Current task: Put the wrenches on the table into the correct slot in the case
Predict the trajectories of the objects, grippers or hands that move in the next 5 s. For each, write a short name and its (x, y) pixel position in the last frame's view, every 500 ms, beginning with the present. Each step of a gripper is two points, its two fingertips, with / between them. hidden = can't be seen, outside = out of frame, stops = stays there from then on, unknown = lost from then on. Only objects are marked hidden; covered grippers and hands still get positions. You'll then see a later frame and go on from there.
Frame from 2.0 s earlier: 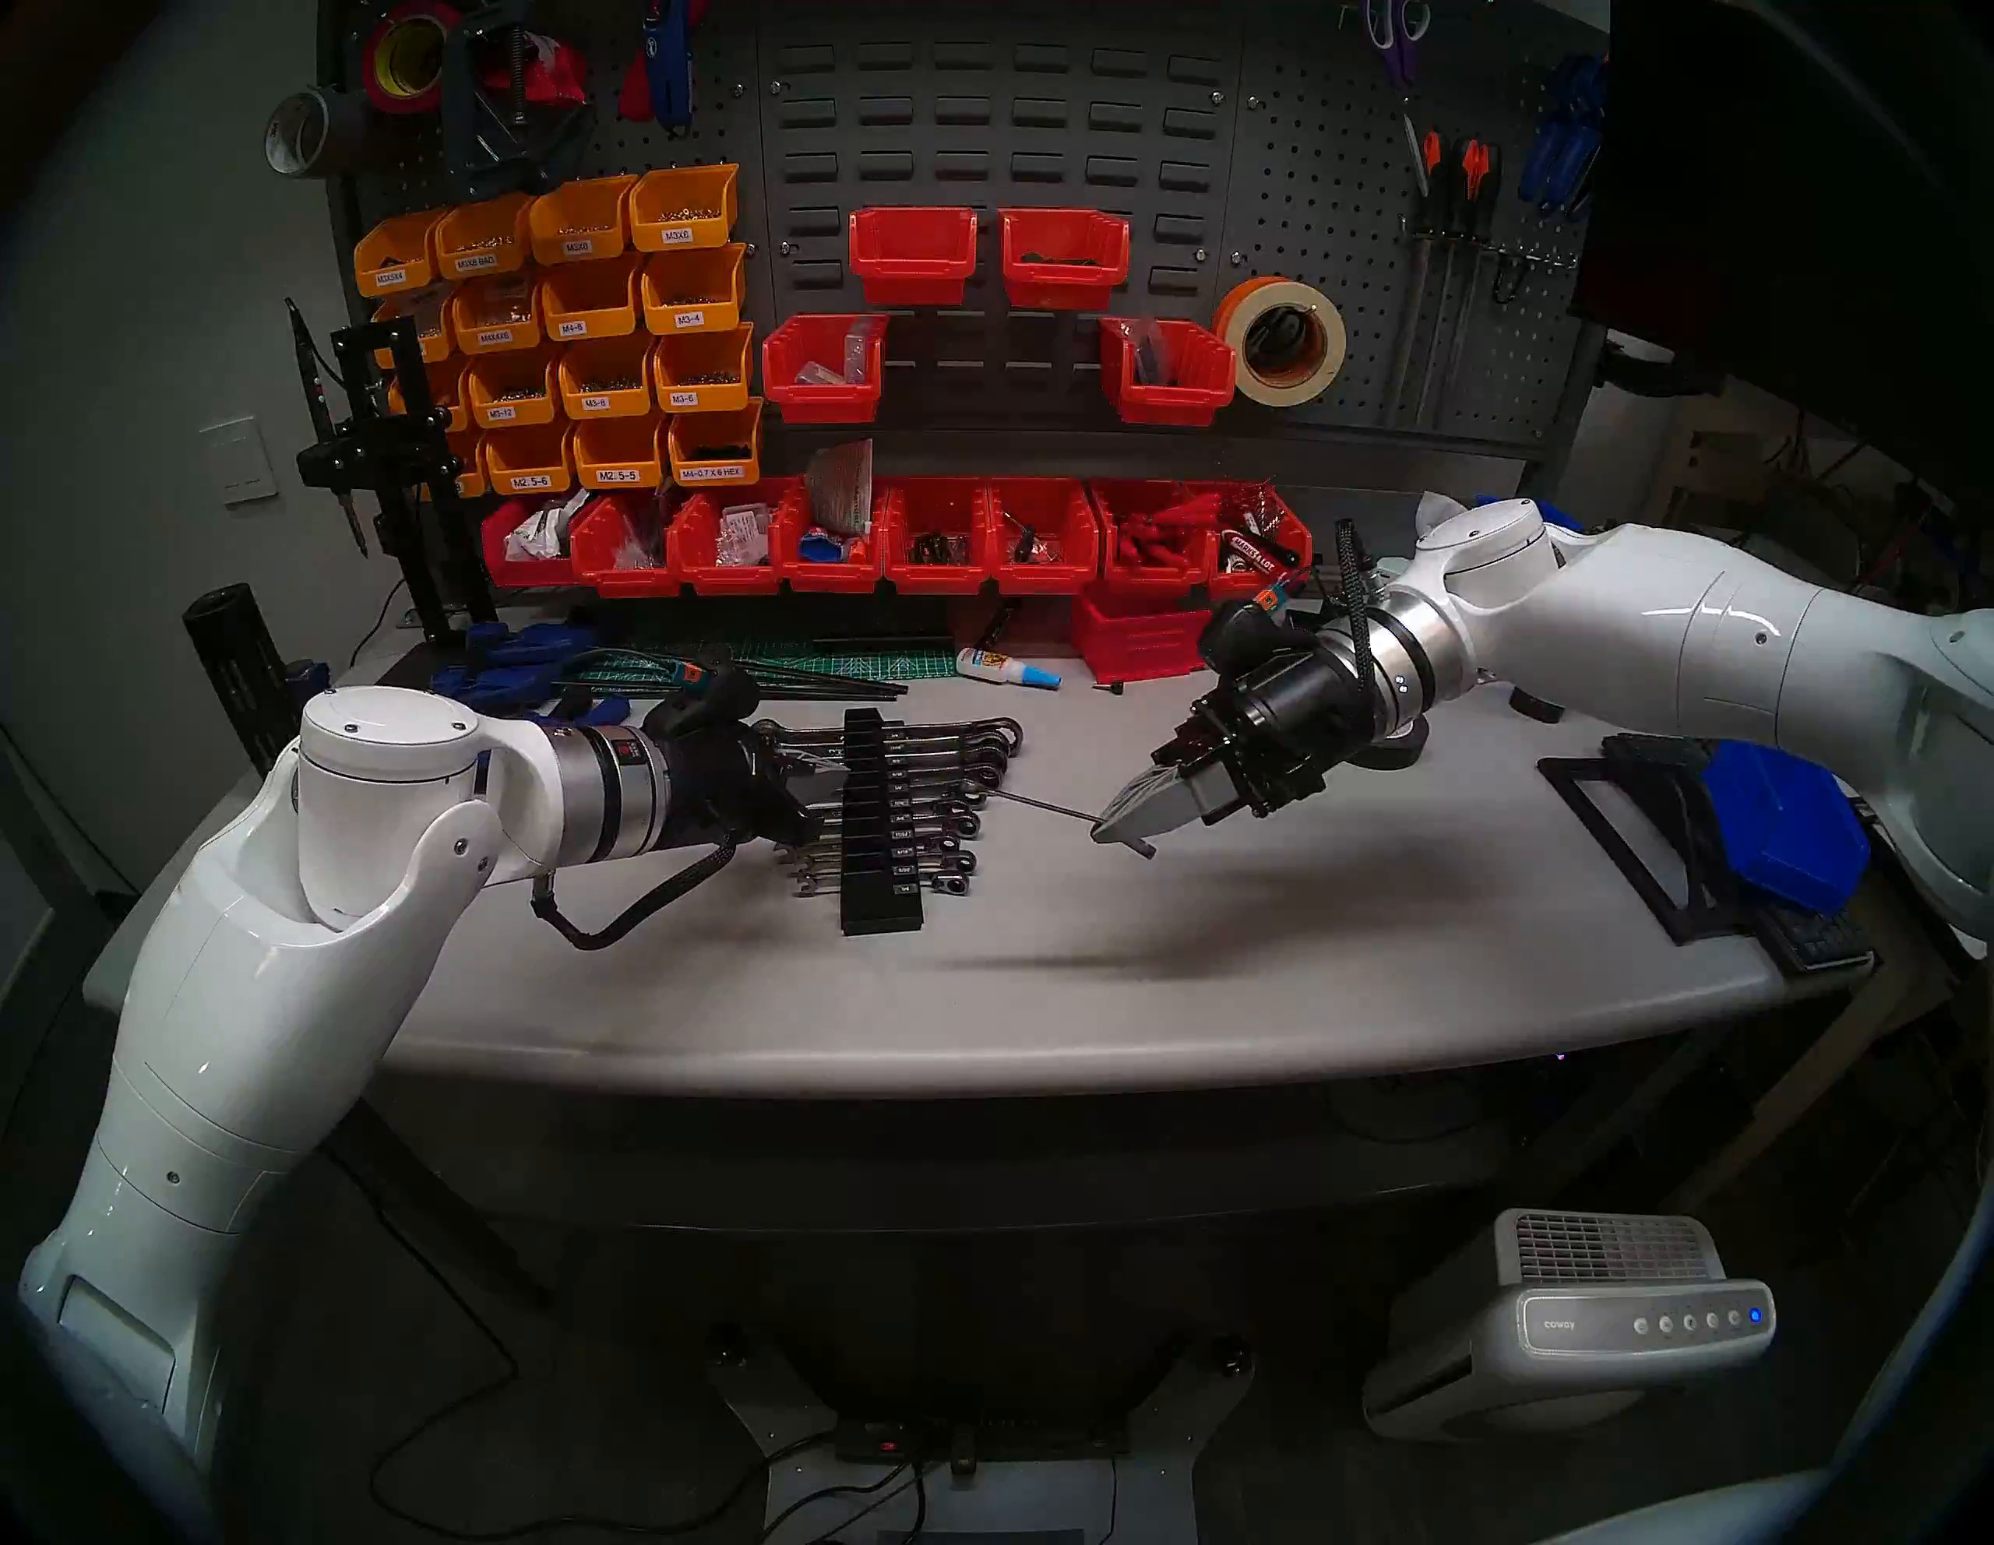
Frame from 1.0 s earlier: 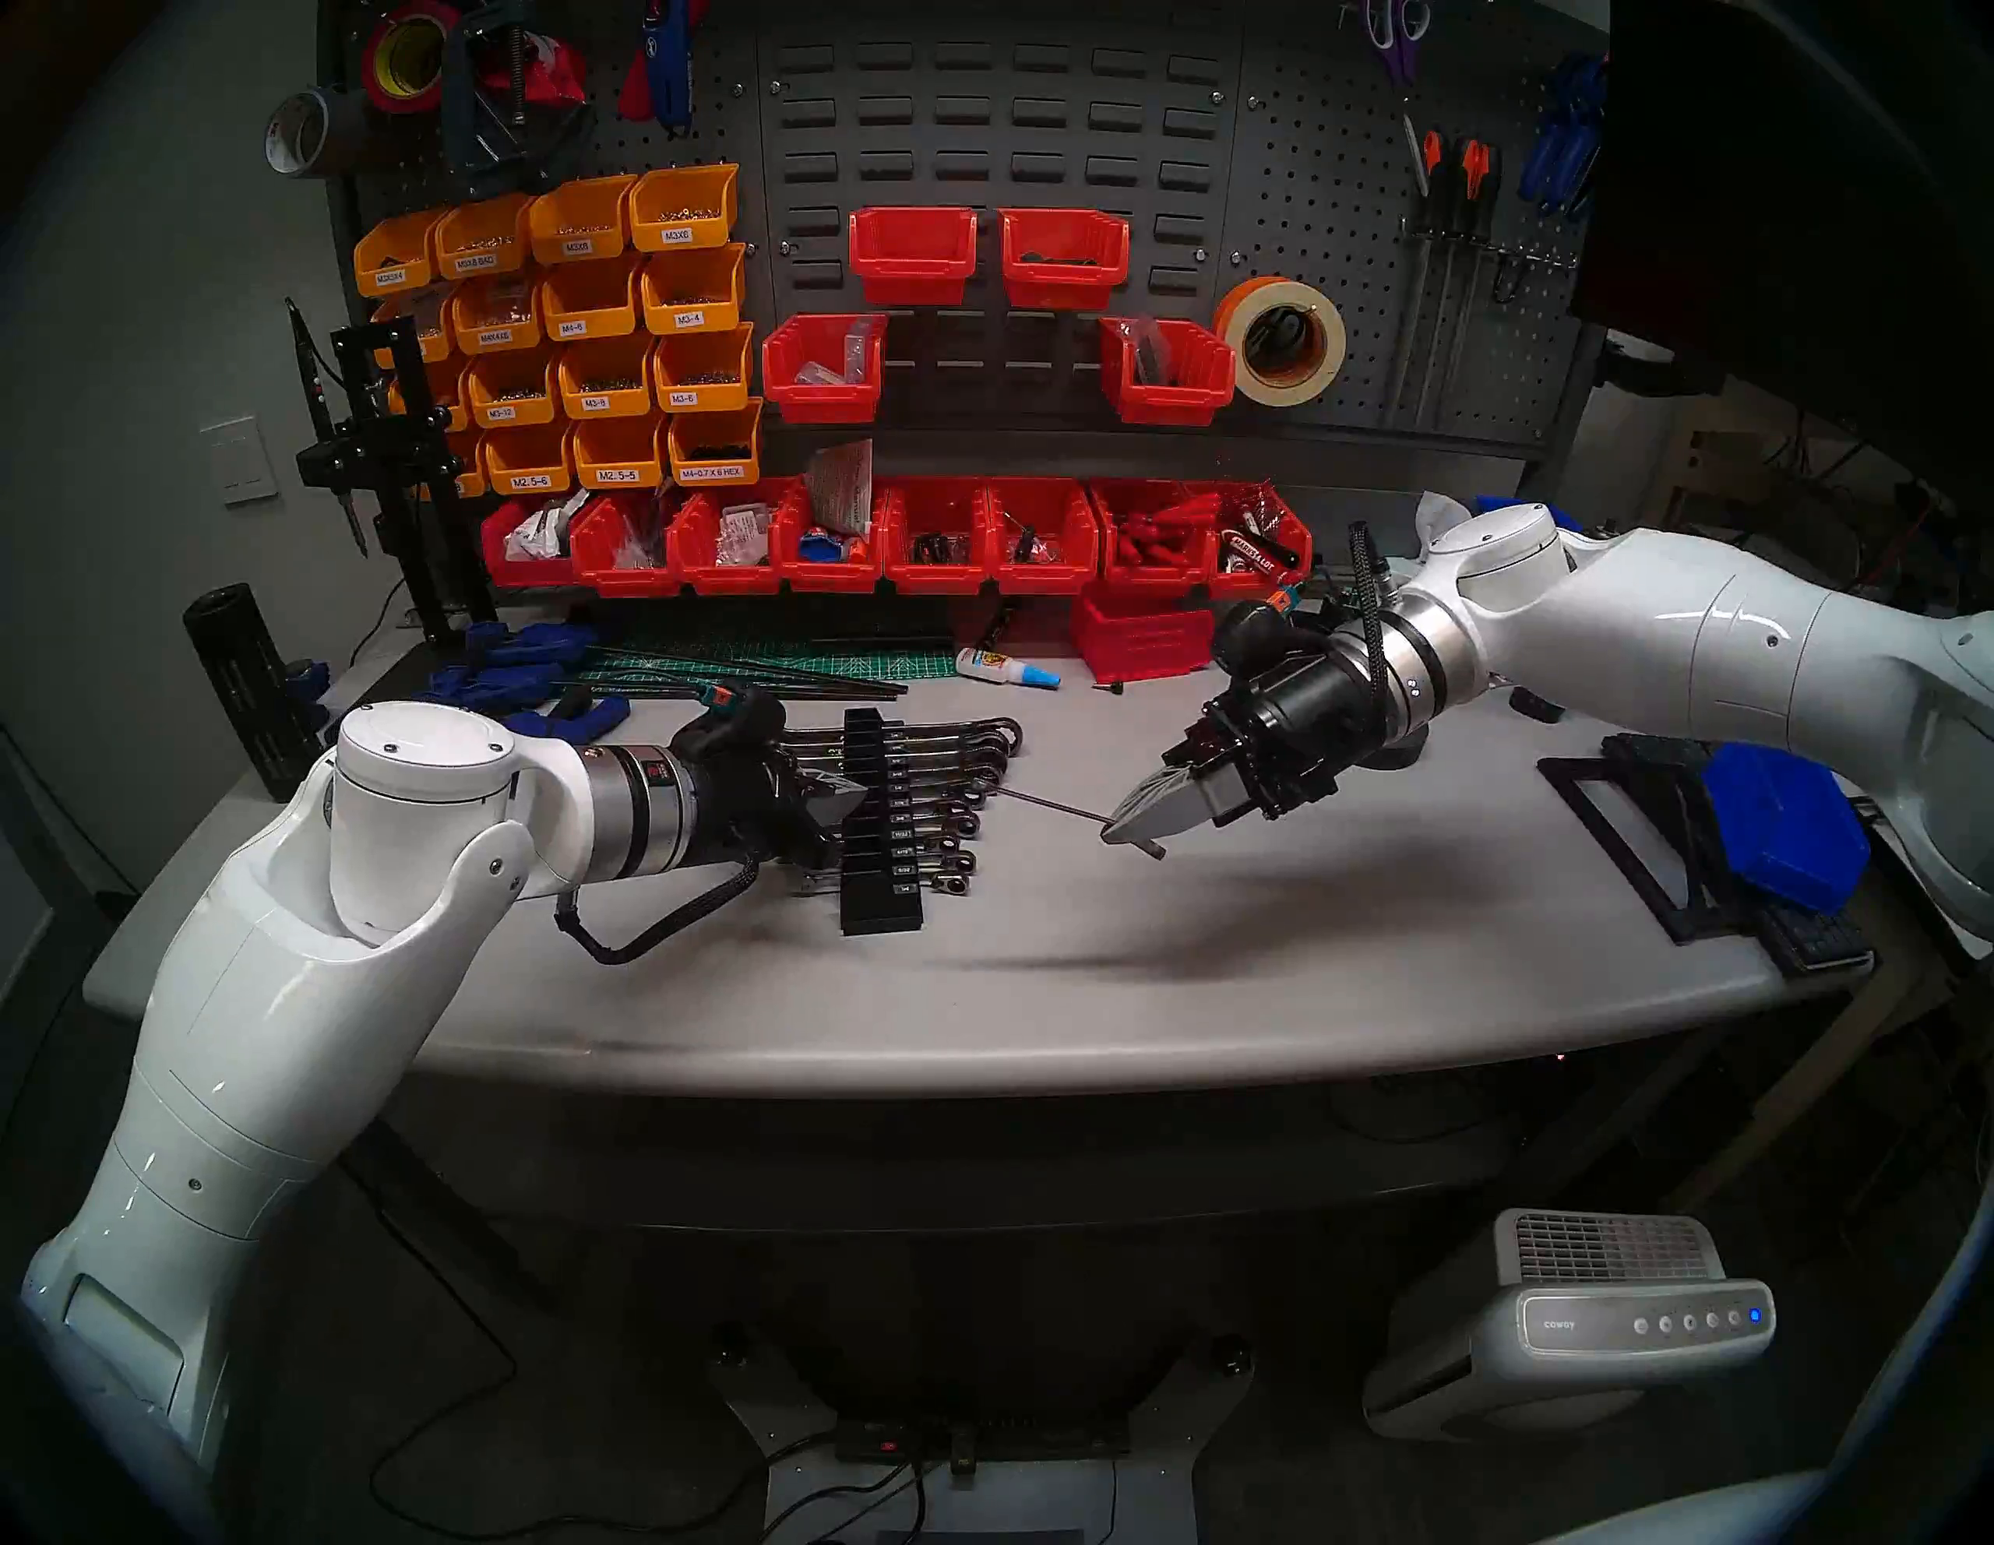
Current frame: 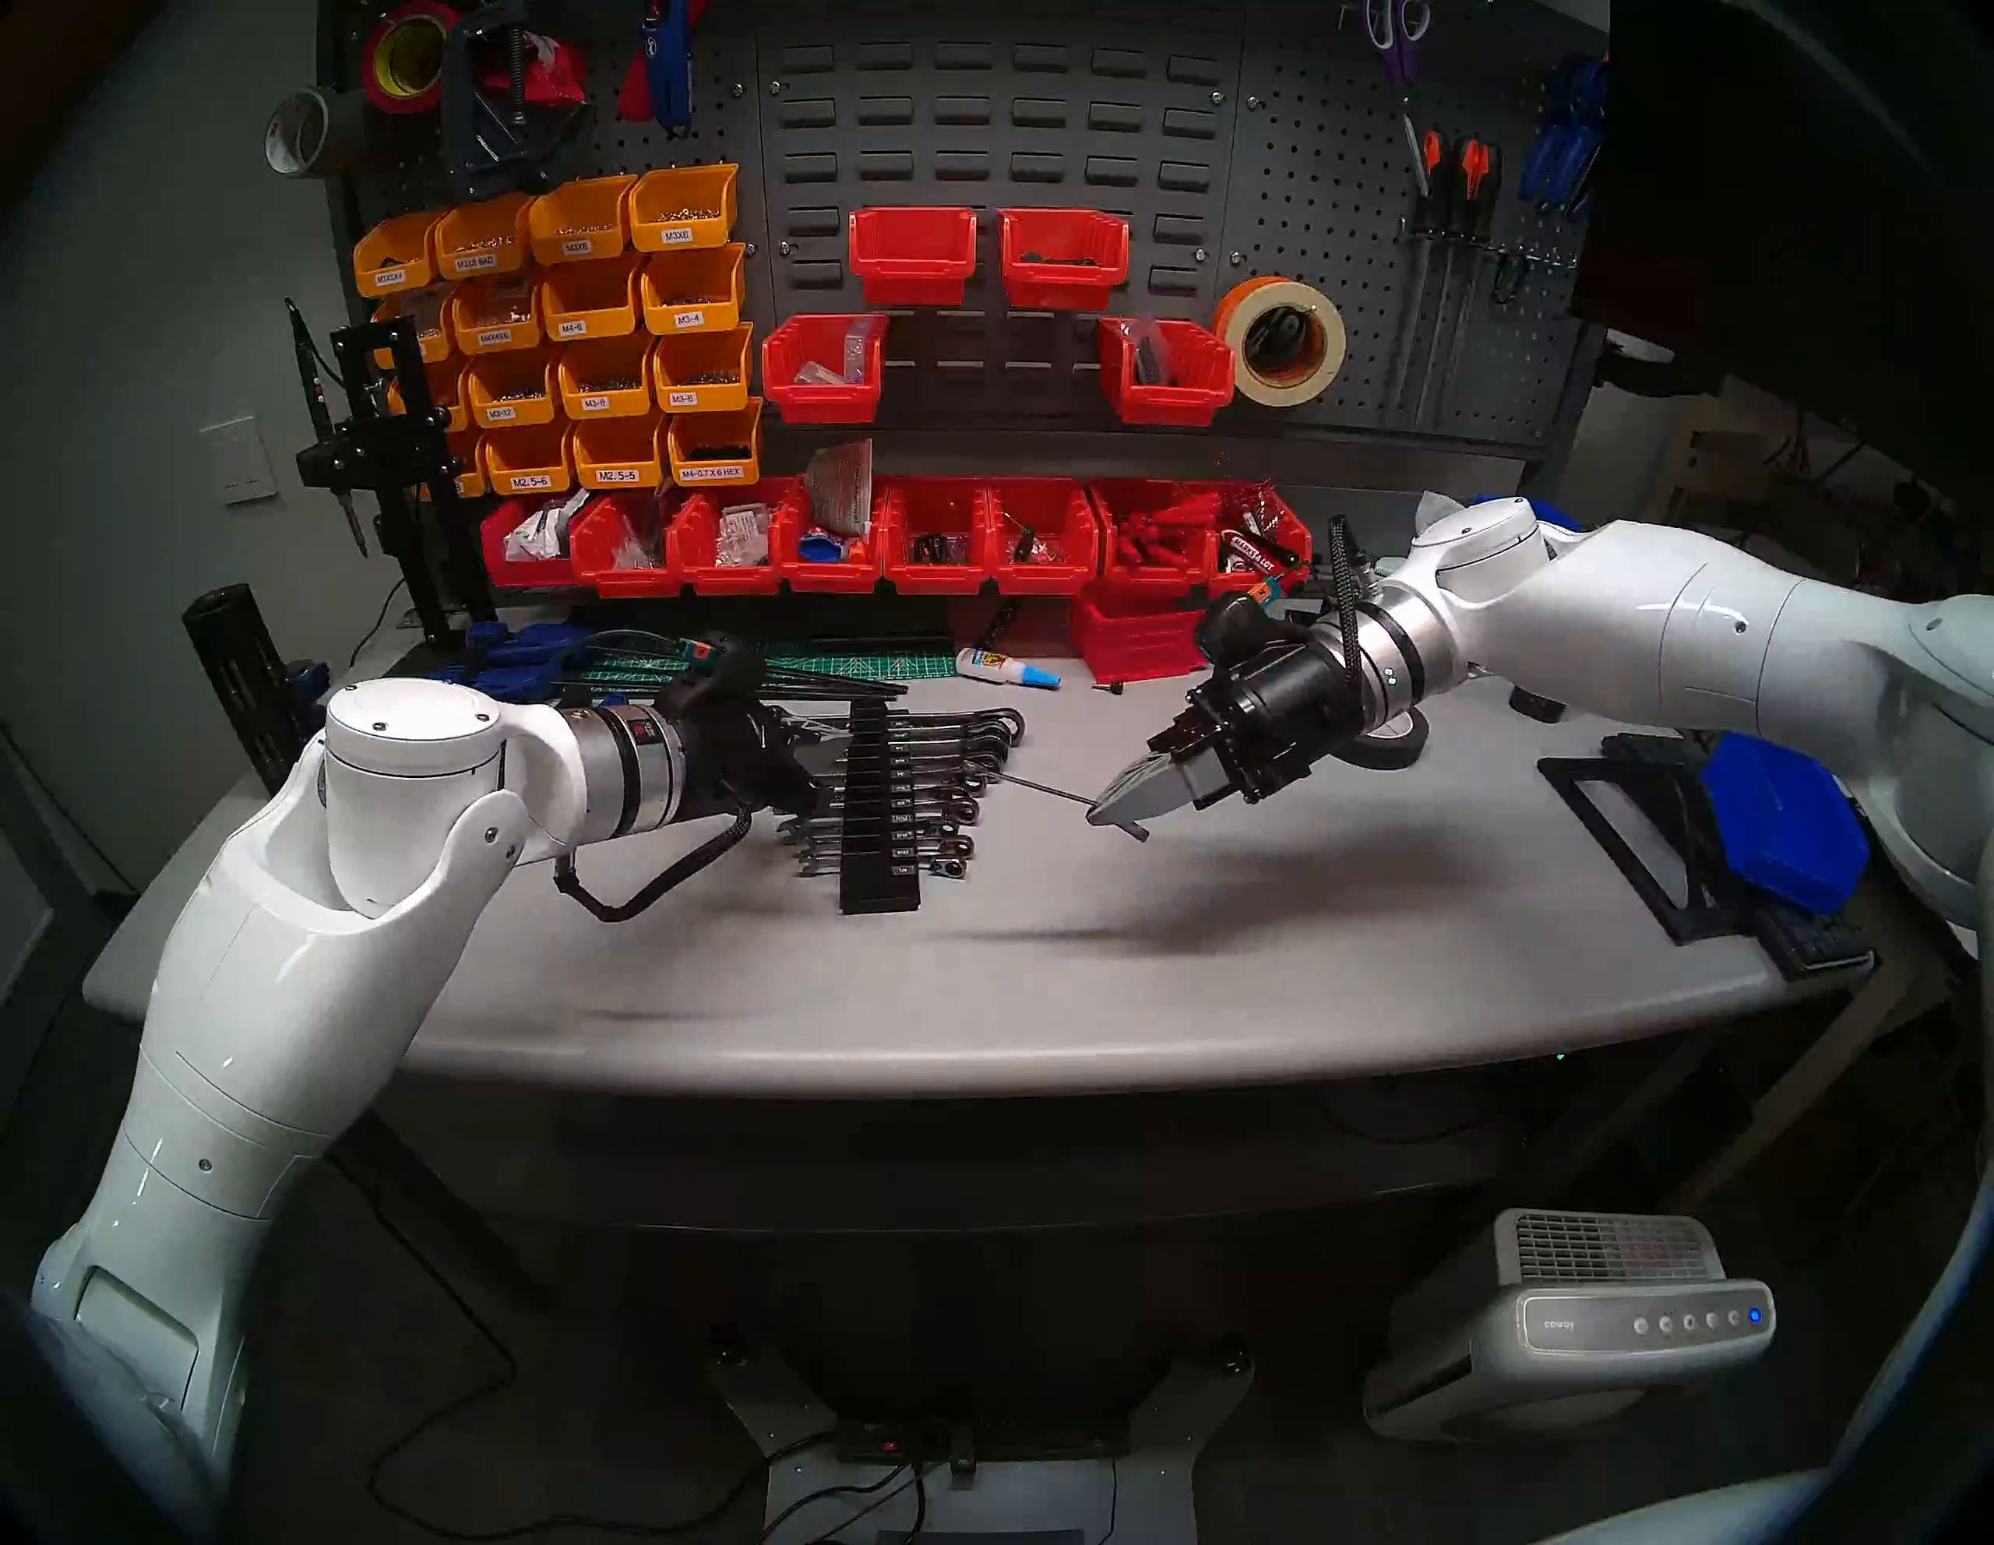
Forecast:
small silver combination wrench: (1072, 797) (1028, 779) (981, 752) (939, 739) (912, 738) (894, 738) (886, 738) (871, 732) (854, 723) stops
robot's left gripper: (810, 736)/(813, 737) (788, 705)/(794, 709) (760, 701)/(776, 722) (761, 698)/(784, 739) (764, 680)/(786, 724) (763, 690)/(780, 736) stops
robot's right gripper: (1157, 793)/(1158, 793) (1106, 773)/(1107, 773) (1055, 754)/(1055, 754) (1010, 736)/(1011, 737) (983, 739)/(983, 739) (968, 738)/(968, 738) (945, 729)/(945, 730) (941, 726)/(941, 727) (902, 701)/(902, 702) (897, 708)/(897, 709) (922, 700)/(921, 701)

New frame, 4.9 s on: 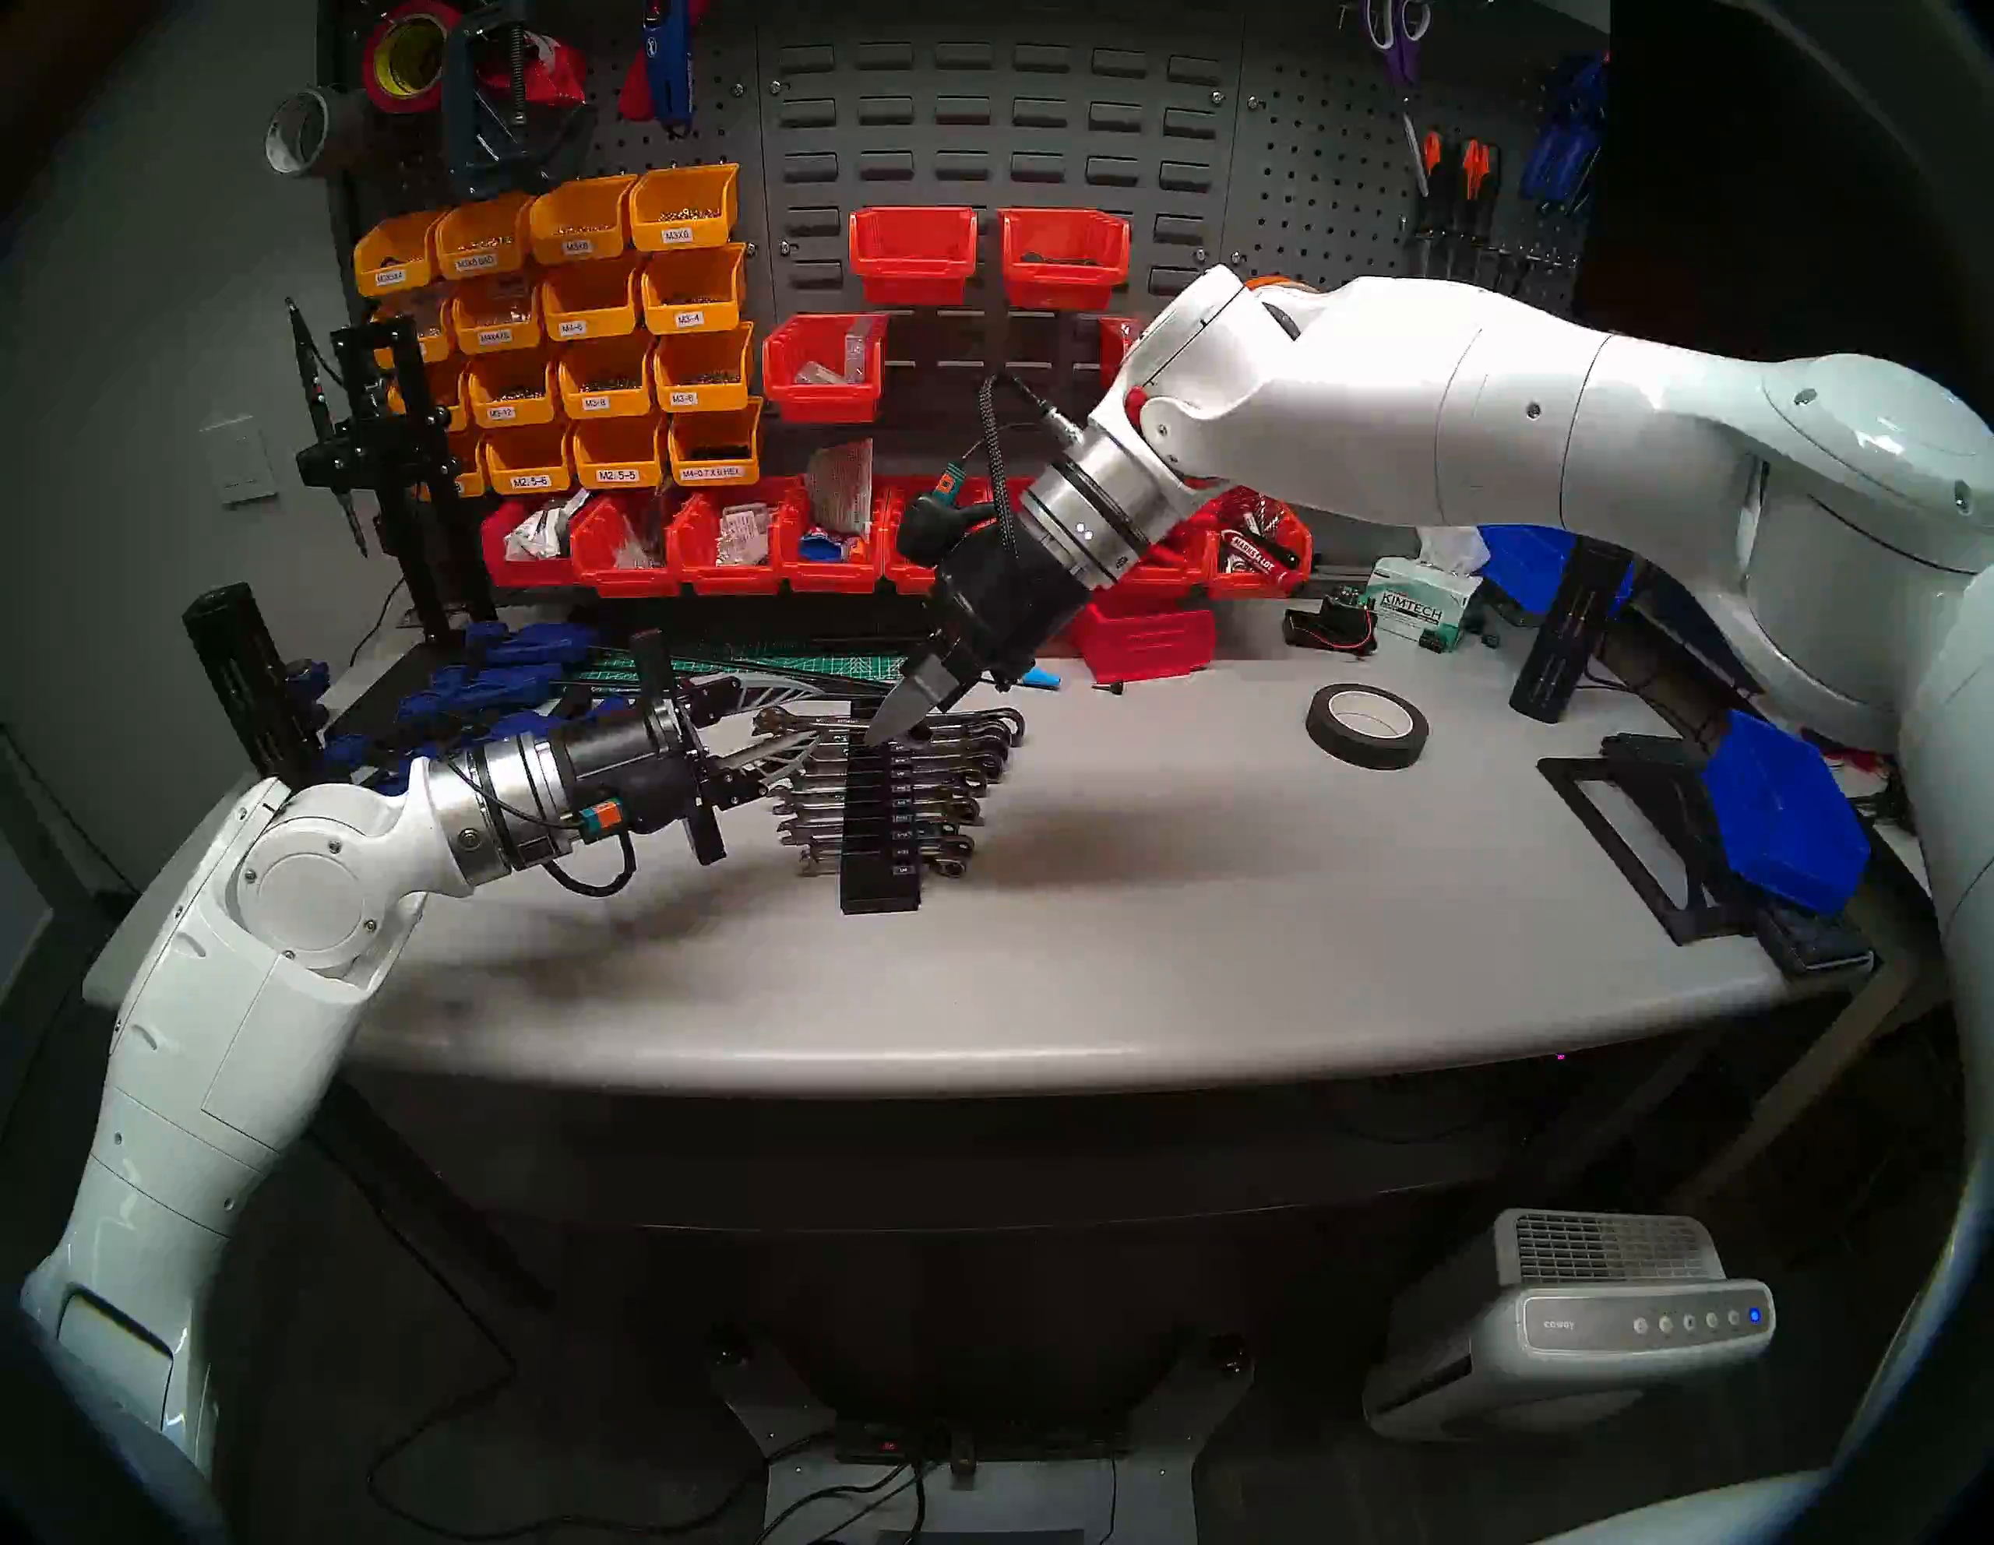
robot's left gripper: (765, 699)/(776, 744) (760, 700)/(771, 744) (761, 707)/(772, 751) (776, 758)/(777, 762) (771, 775)/(772, 779) (777, 770)/(778, 773) (761, 749)/(762, 752) (712, 721)/(714, 725) (706, 619)/(711, 626) (669, 499)/(708, 559) (651, 461)/(712, 560)
robot's right gripper: (921, 701)/(920, 702) (920, 698)/(919, 698) (918, 705)/(918, 705) (922, 714)/(922, 715) (918, 723)/(918, 724) (916, 742)/(916, 743) (923, 728)/(923, 729) (936, 724)/(936, 725) (938, 748)/(938, 749) (926, 727)/(926, 728) (921, 728)/(922, 728)

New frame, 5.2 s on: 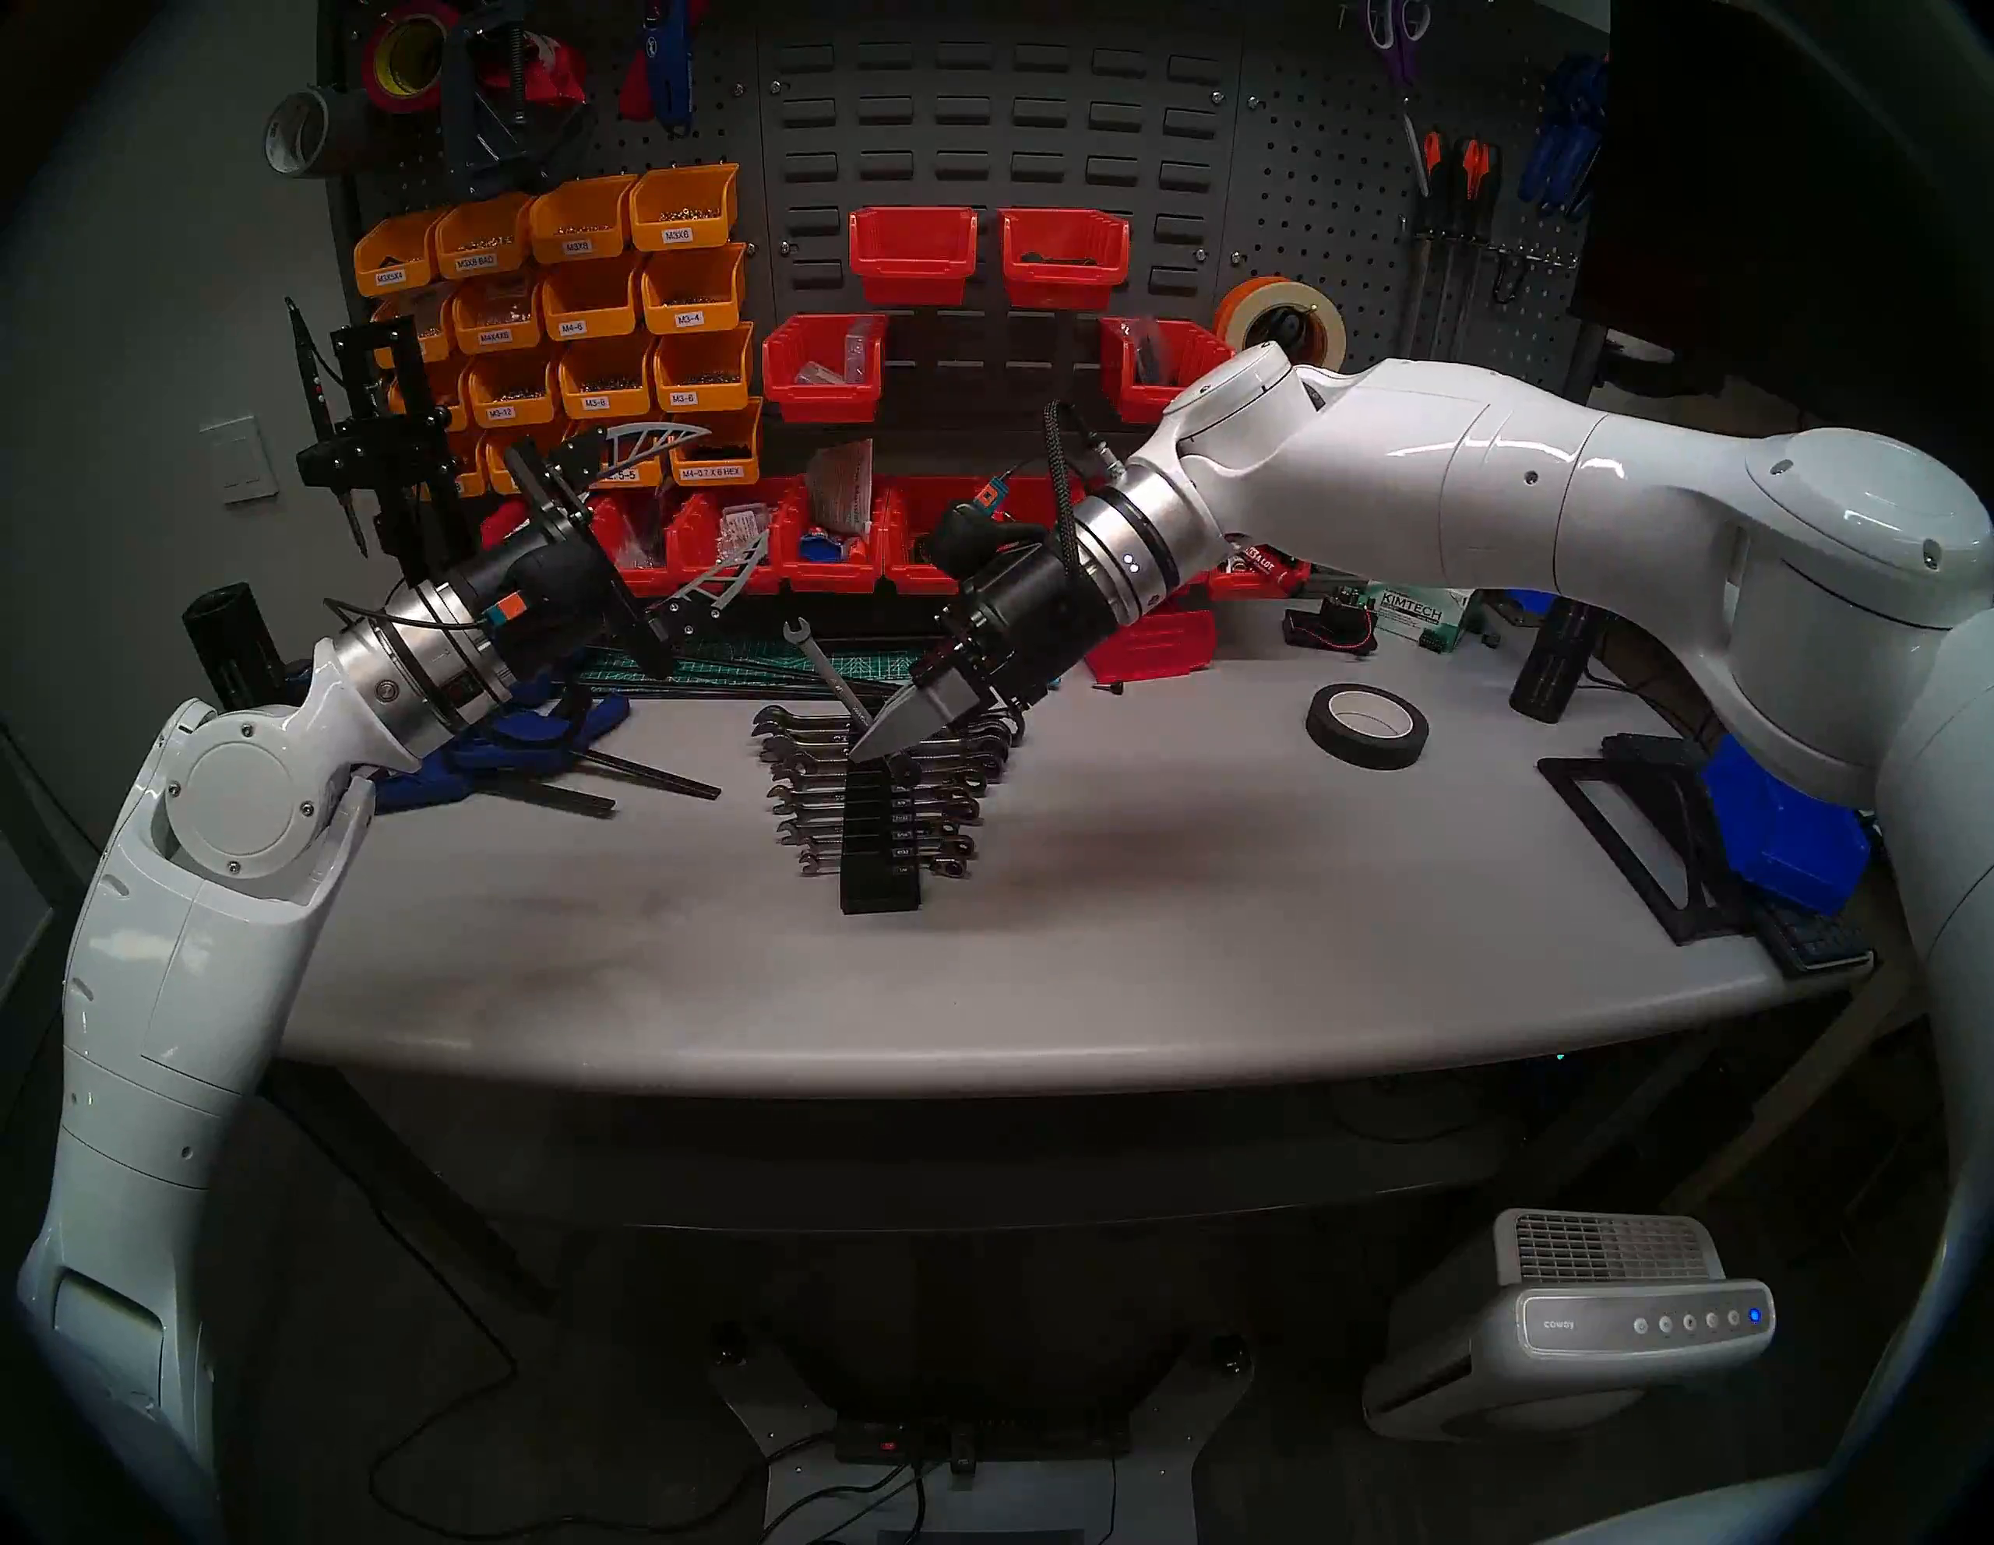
small silver combination wrench: (844, 692) (860, 670) (869, 648) (858, 627) (838, 629) (829, 645) (801, 648) (785, 667) (763, 682) (757, 685) (751, 698)
robot's left gripper: (651, 460)/(712, 559) (653, 459)/(714, 559) (666, 477)/(718, 584) (696, 587)/(705, 643) (688, 543)/(701, 636) (668, 515)/(688, 604) (675, 537)/(693, 621) (682, 559)/(700, 629) (688, 576)/(706, 653) (692, 595)/(707, 660) (696, 624)/(706, 686)
robot's right gripper: (920, 719)/(920, 719) (937, 701)/(937, 701) (944, 685)/(945, 686) (936, 642)/(936, 642) (903, 666)/(903, 665) (886, 676)/(886, 675) (859, 680)/(859, 679) (841, 697)/(841, 696) (821, 710)/(821, 709) (807, 716)/(806, 715) (796, 723)/(795, 722)

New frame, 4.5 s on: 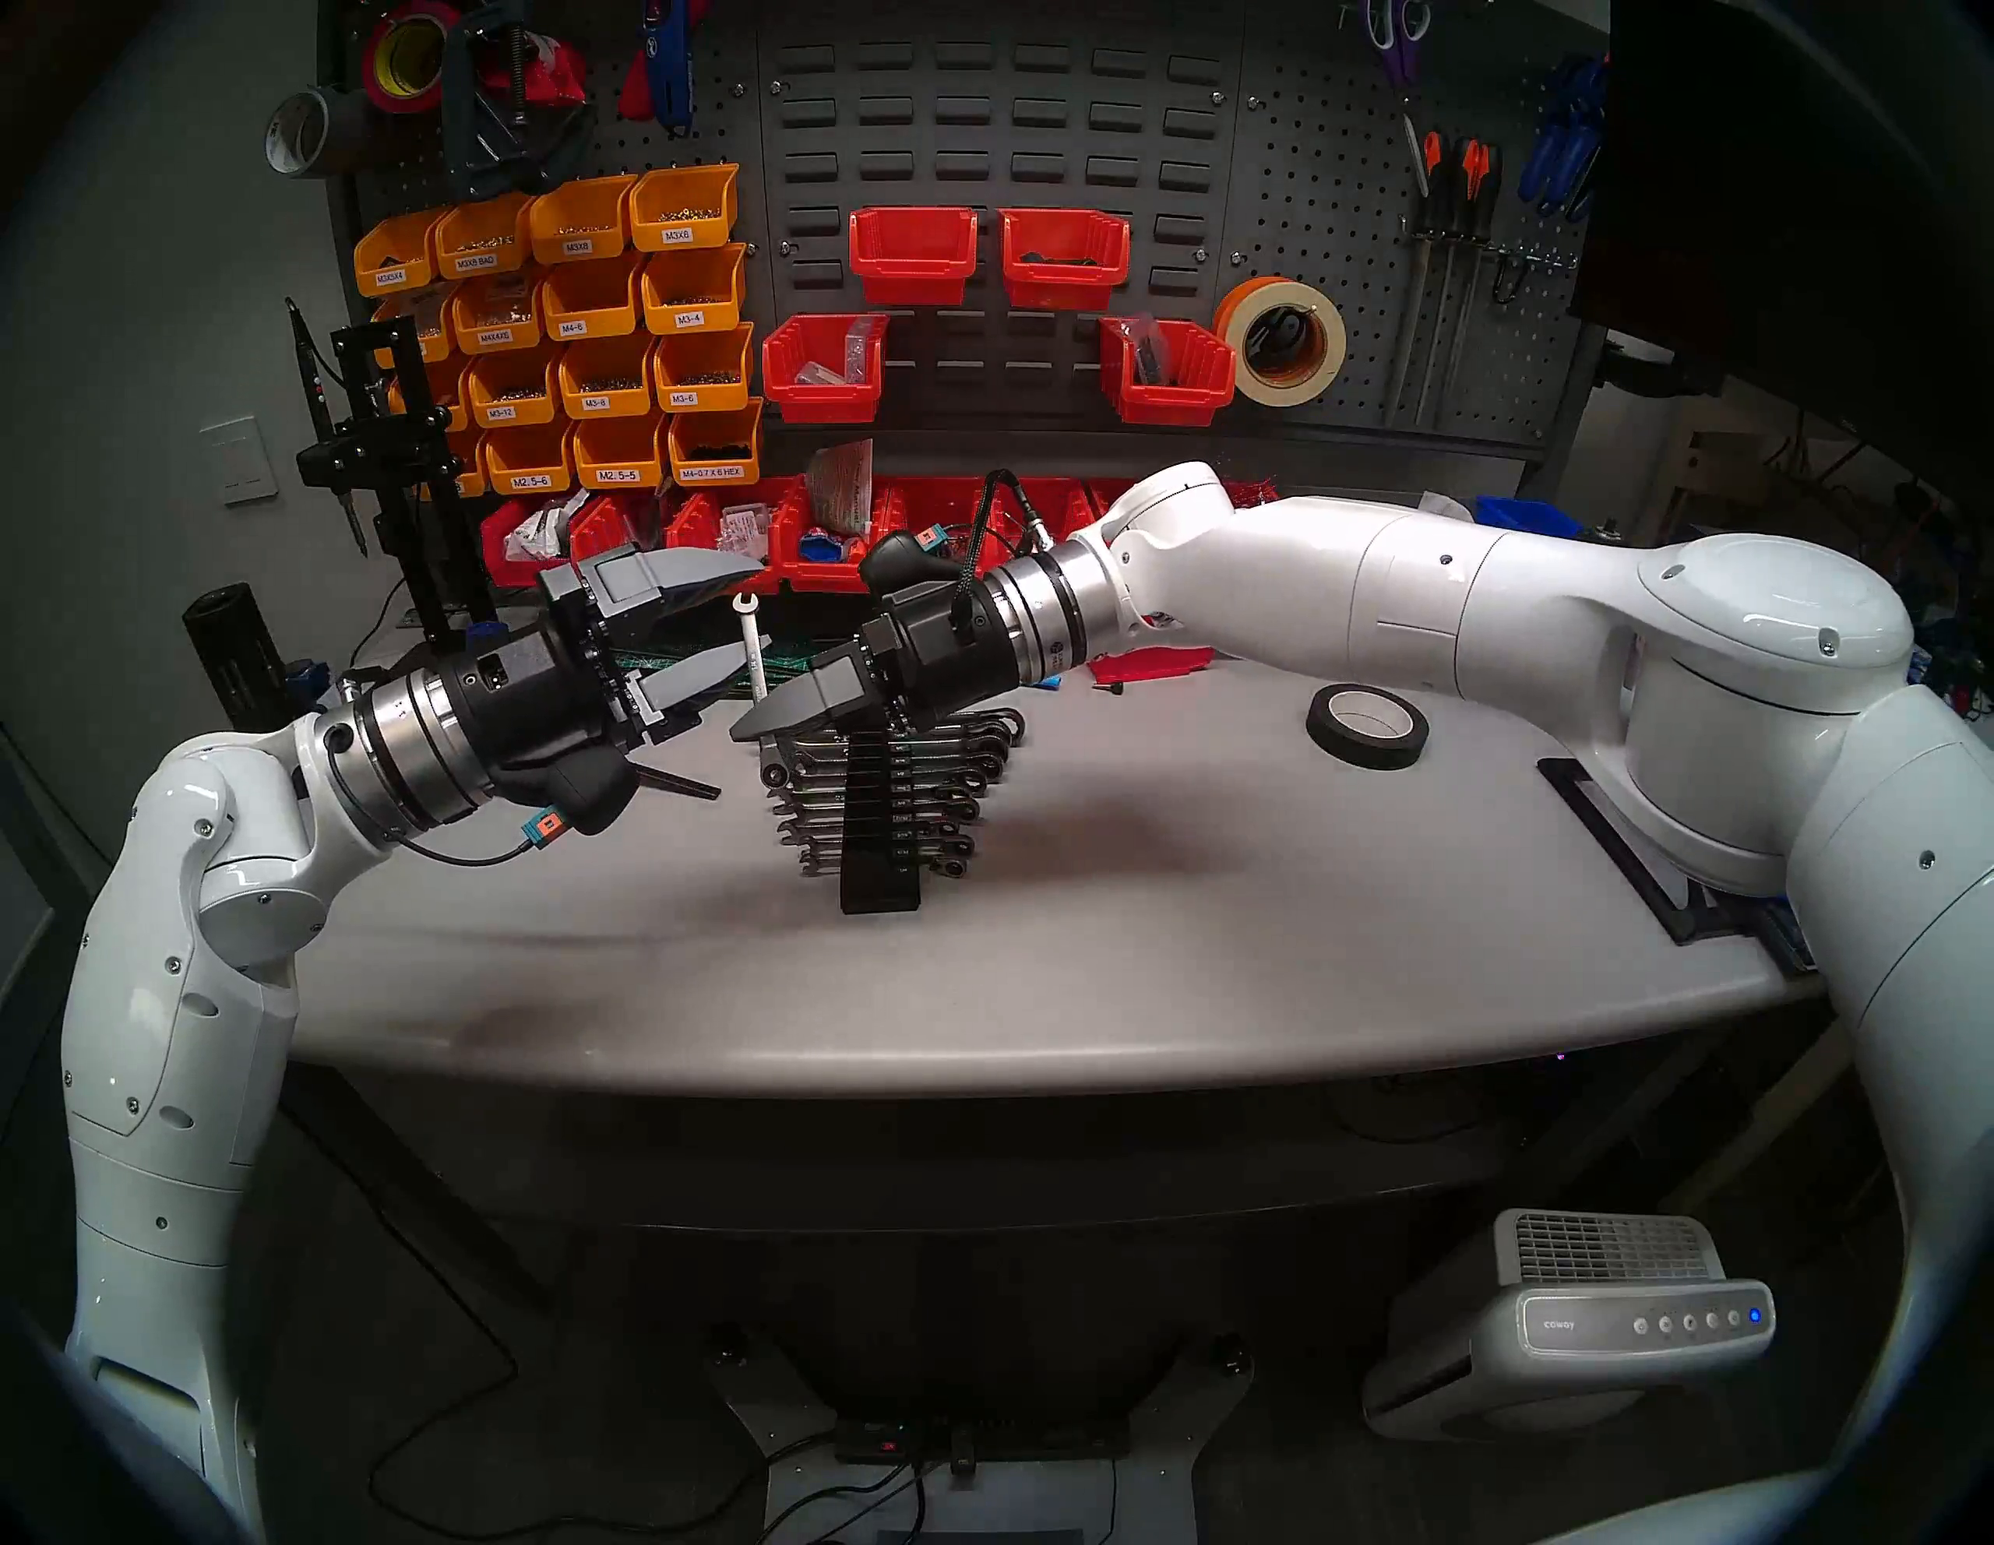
small silver combination wrench: (757, 685) (751, 698) (738, 716) (742, 716) (751, 707) (760, 700) (769, 700) (778, 705) (789, 707) (804, 701) (819, 695)
robot's left gripper: (692, 595)/(707, 660) (696, 624)/(706, 686) (705, 644)/(712, 686) (706, 676)/(707, 679) (700, 681)/(700, 683) (697, 682)/(697, 685) (702, 680)/(703, 683) (715, 685)/(715, 688) (721, 687)/(721, 691) (728, 671)/(728, 674) (740, 664)/(740, 668)
robot's right gripper: (807, 716)/(806, 715) (796, 723)/(795, 722) (786, 736)/(785, 736) (789, 738)/(788, 737) (813, 729)/(813, 728) (831, 712)/(831, 712) (834, 703)/(833, 700) (846, 738)/(842, 731) (895, 741)/(897, 741) (952, 761)/(959, 789) (953, 757)/(975, 821)

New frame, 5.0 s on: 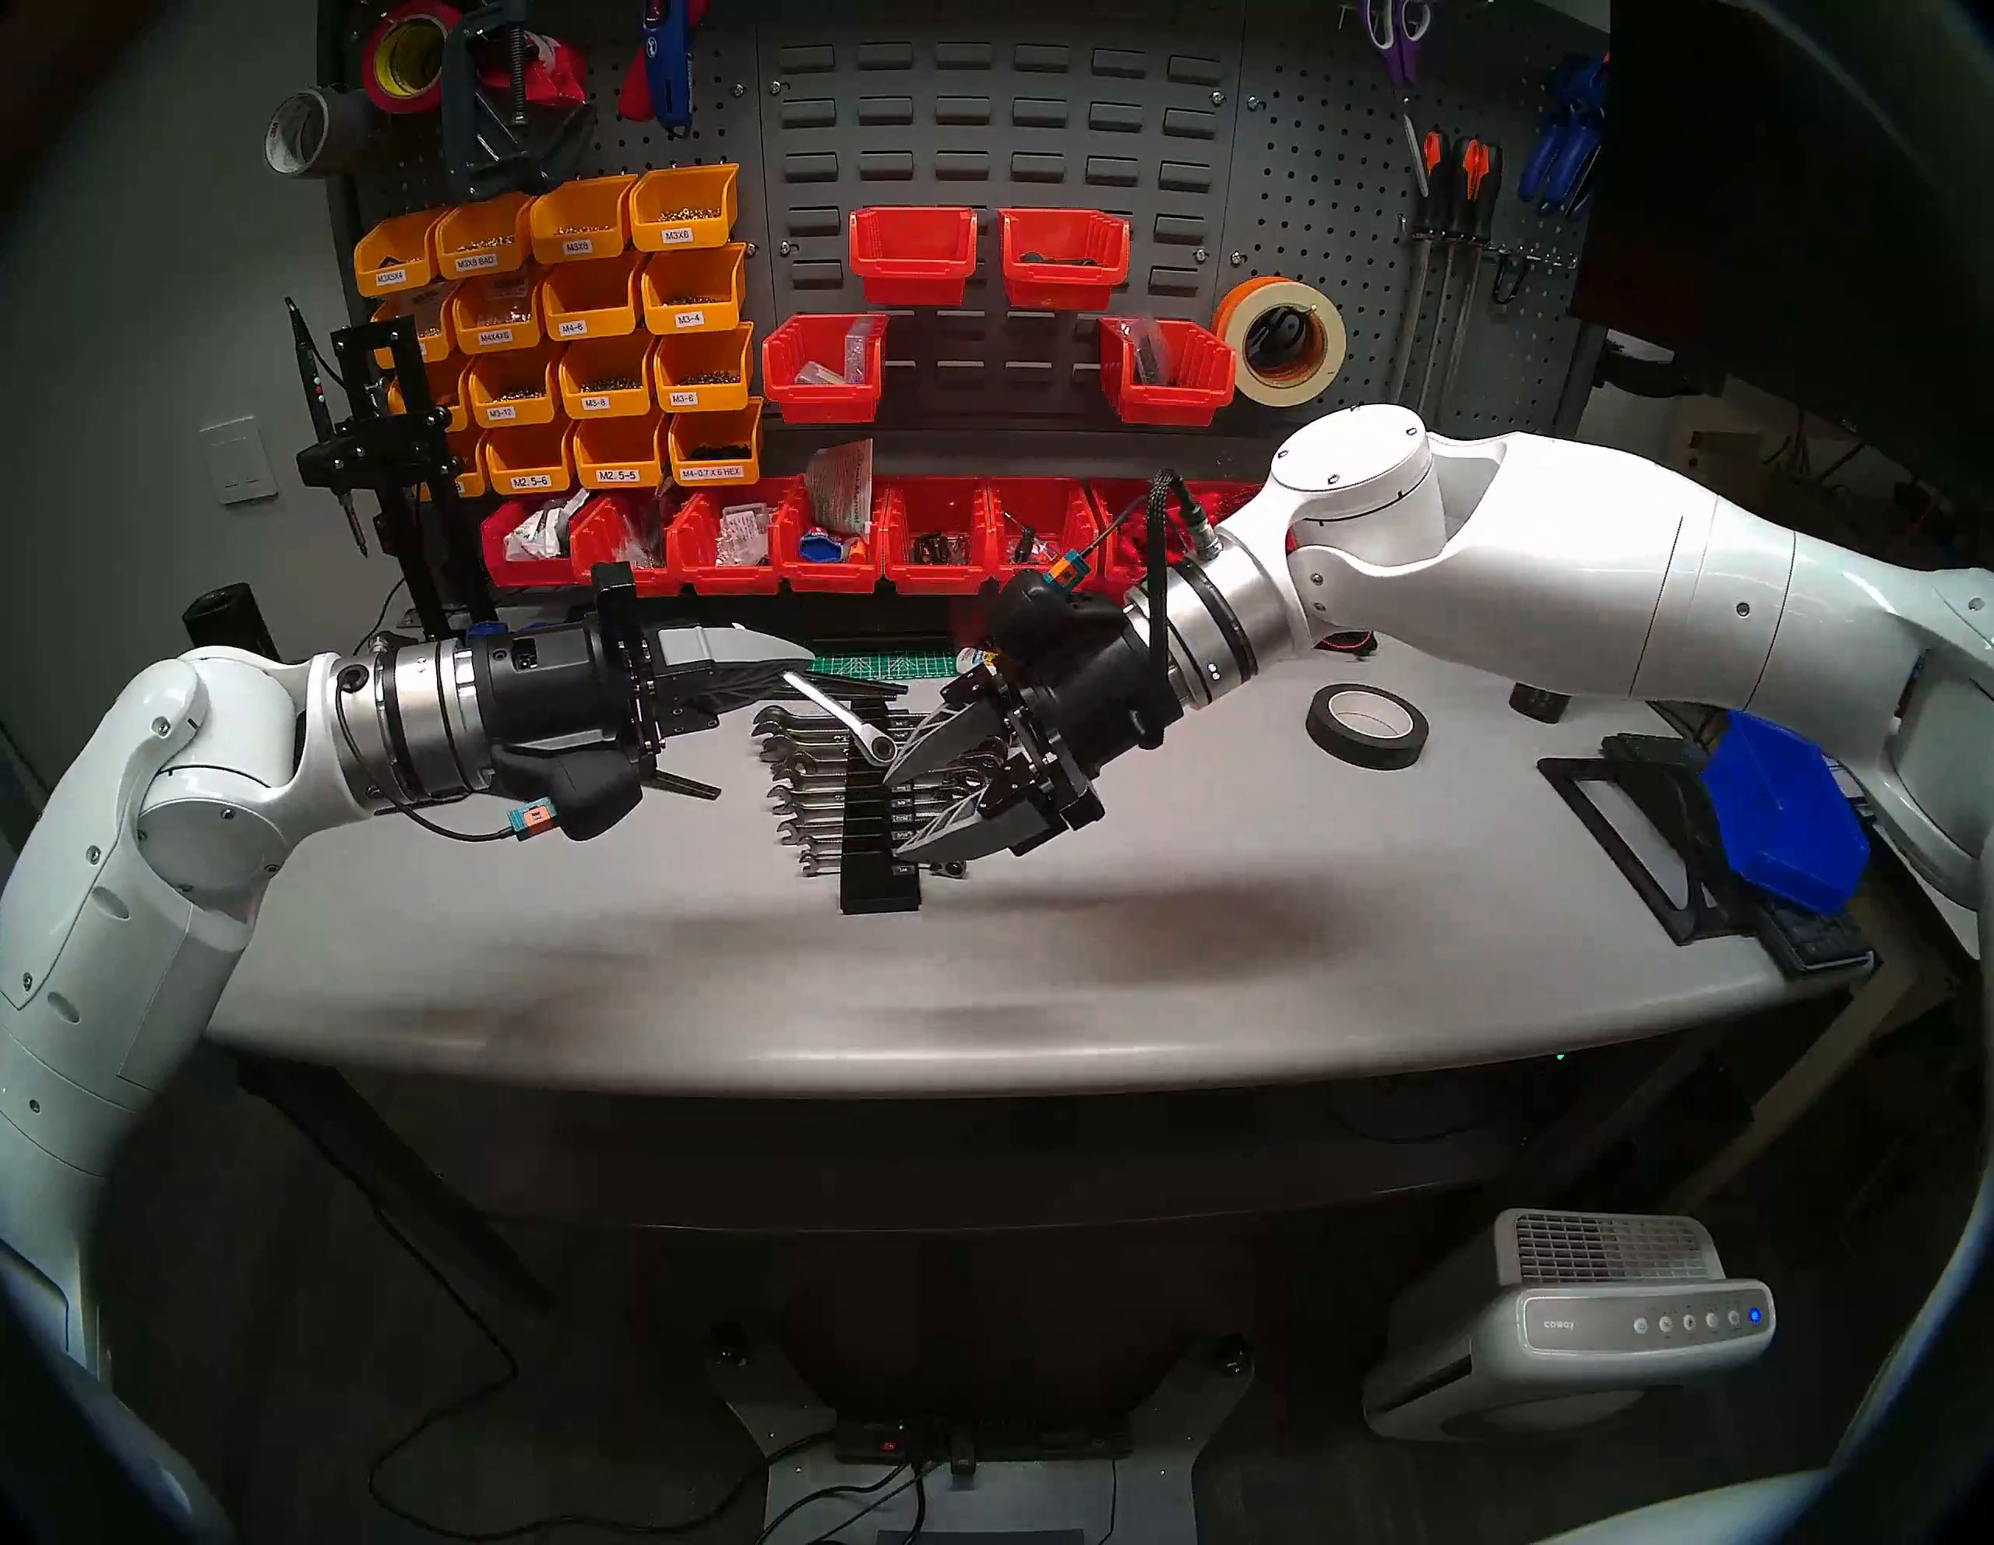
small silver combination wrench: (819, 695) (832, 692) (861, 660) (883, 633) (903, 665) (921, 708) (932, 749) (945, 752) (952, 741) (941, 729) (913, 723)
robot's left gripper: (740, 664)/(740, 668) (747, 652)/(747, 656) (786, 646)/(785, 651) (790, 604)/(790, 609) (799, 637)/(799, 642) (831, 697)/(831, 702) (844, 741)/(843, 746) (864, 743)/(864, 747) (867, 730)/(867, 735) (856, 711)/(855, 716) (826, 709)/(826, 714)
robot's right gripper: (953, 757)/(975, 821) (974, 757)/(999, 843) (998, 715)/(1018, 809) (1001, 659)/(1015, 759) (1016, 640)/(1027, 741) (1072, 673)/(1085, 771) (1103, 695)/(1120, 791) (1134, 731)/(1156, 827) (1159, 701)/(1174, 792) (1129, 658)/(1141, 757) (1114, 651)/(1126, 761)

